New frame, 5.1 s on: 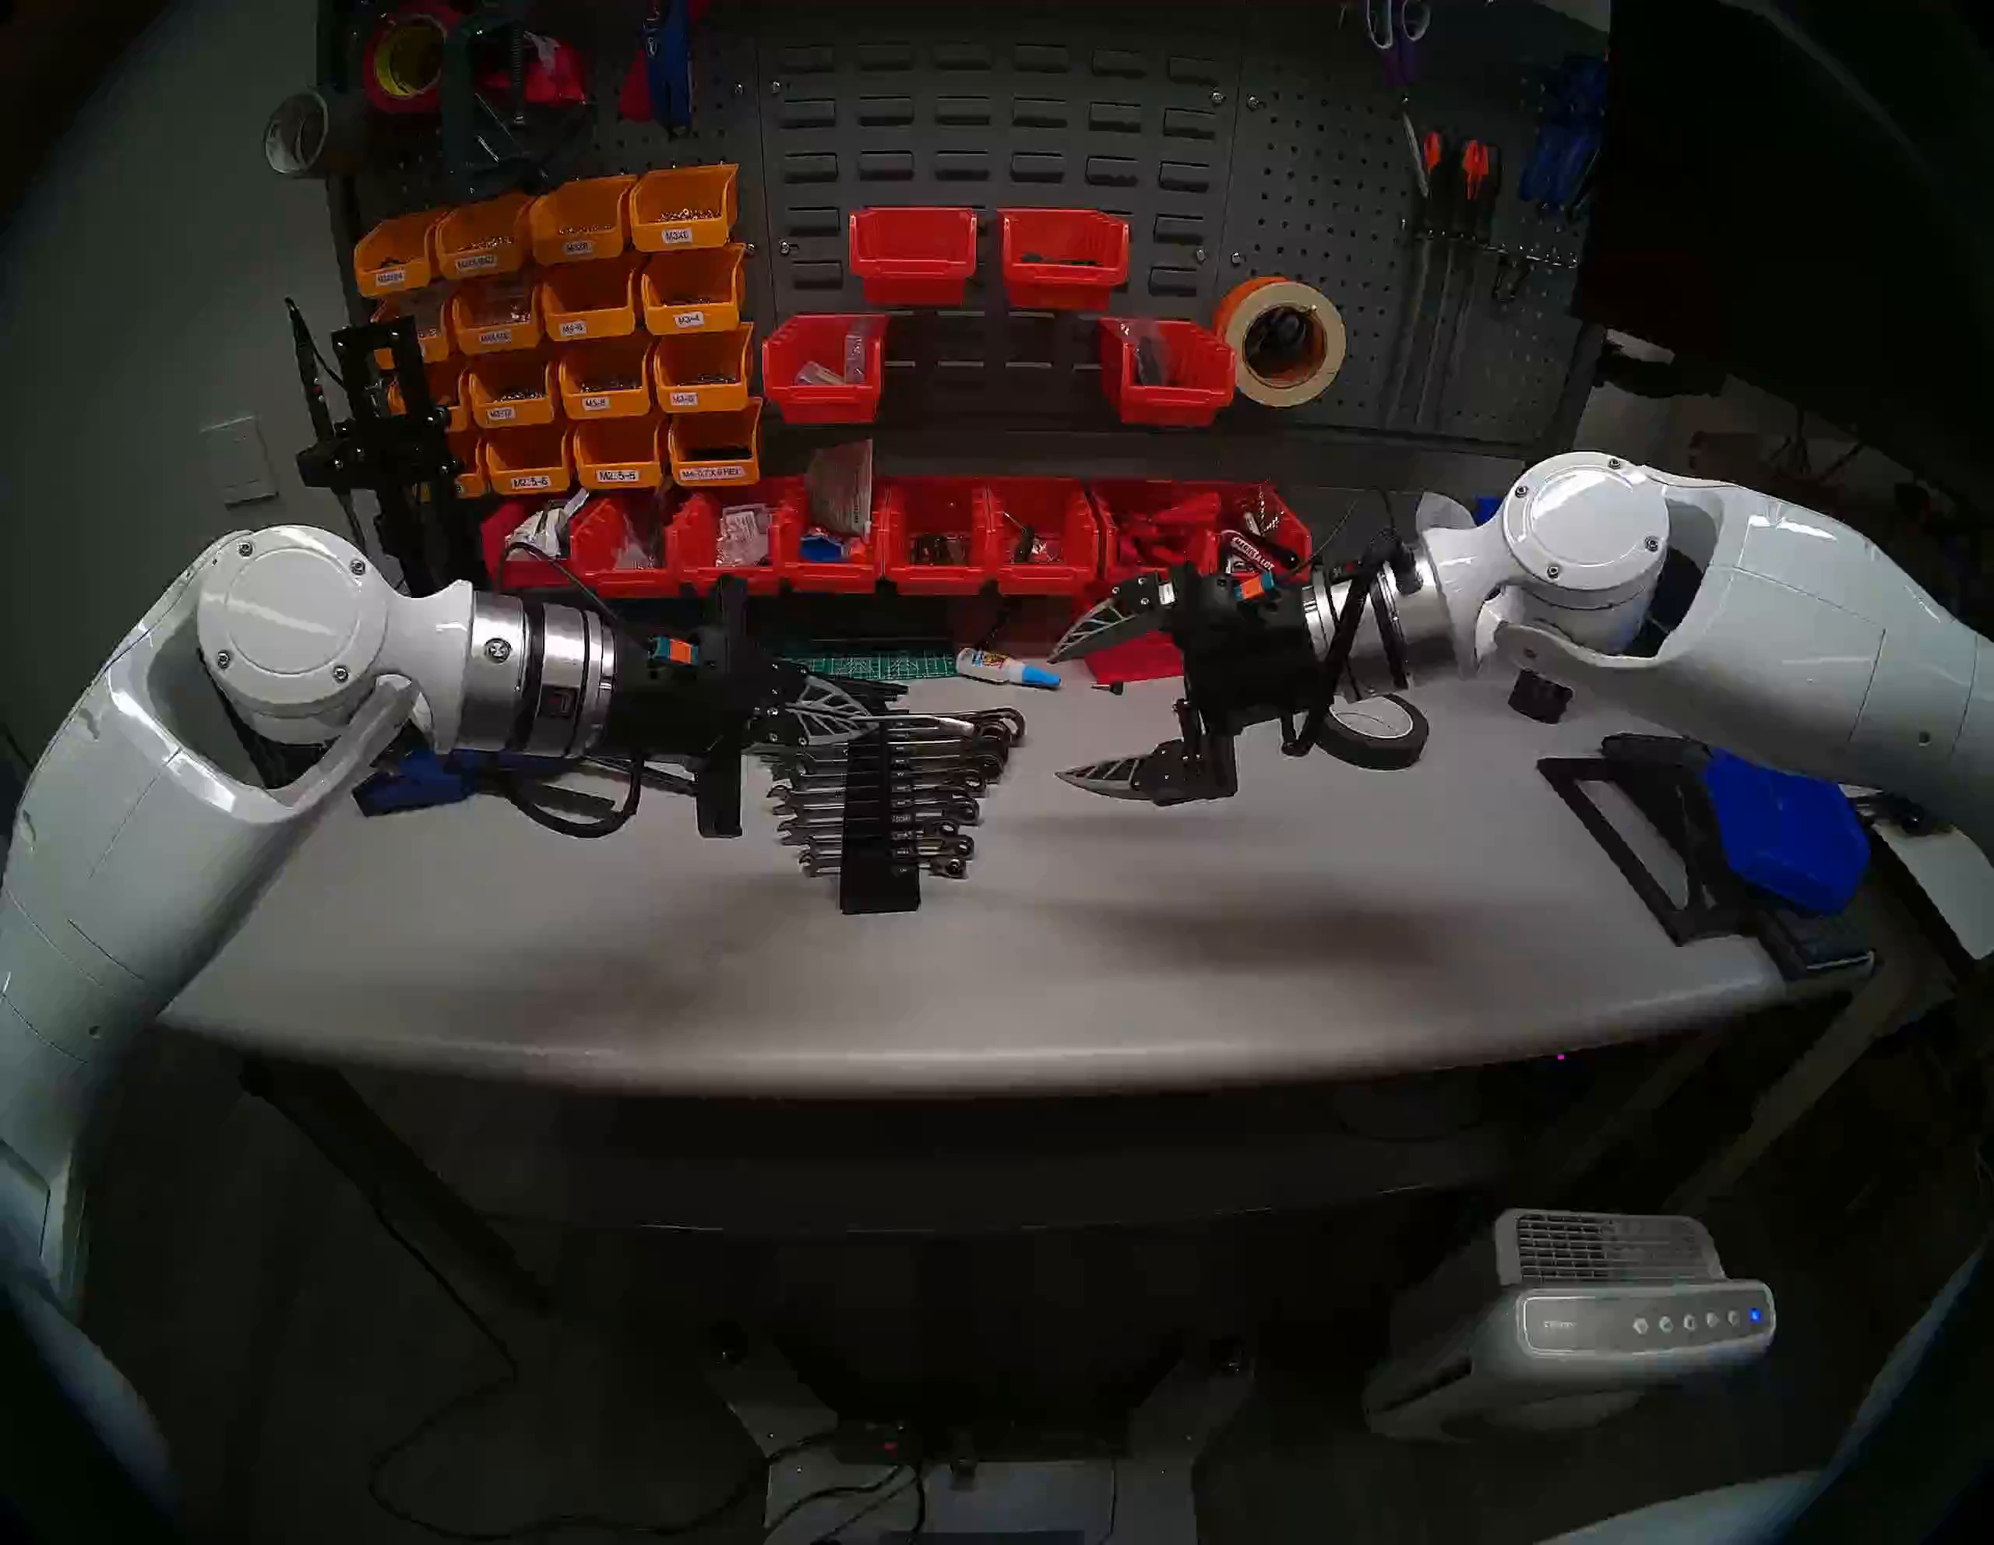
small silver combination wrench: (903, 723) (884, 725) (868, 740) (856, 767) (853, 805) (863, 837) (873, 834) (862, 829) (856, 830) stops
robot's left gripper: (820, 710)/(820, 715) (802, 713)/(802, 718) (793, 735)/(793, 740) (790, 755)/(790, 760) (783, 794)/(783, 798) (797, 833)/(797, 838) (808, 822)/(808, 826) (796, 818)/(796, 822) stops
robot's right gripper: (1113, 652)/(1125, 762) (1113, 656)/(1124, 766) (1124, 638)/(1128, 746) (1112, 622)/(1113, 728) (1100, 617)/(1103, 723) (1103, 627)/(1107, 734) (1118, 630)/(1122, 737) (1132, 630)/(1136, 736) (1130, 630)/(1136, 736) (1123, 639)/(1131, 744) (1113, 652)/(1126, 756)

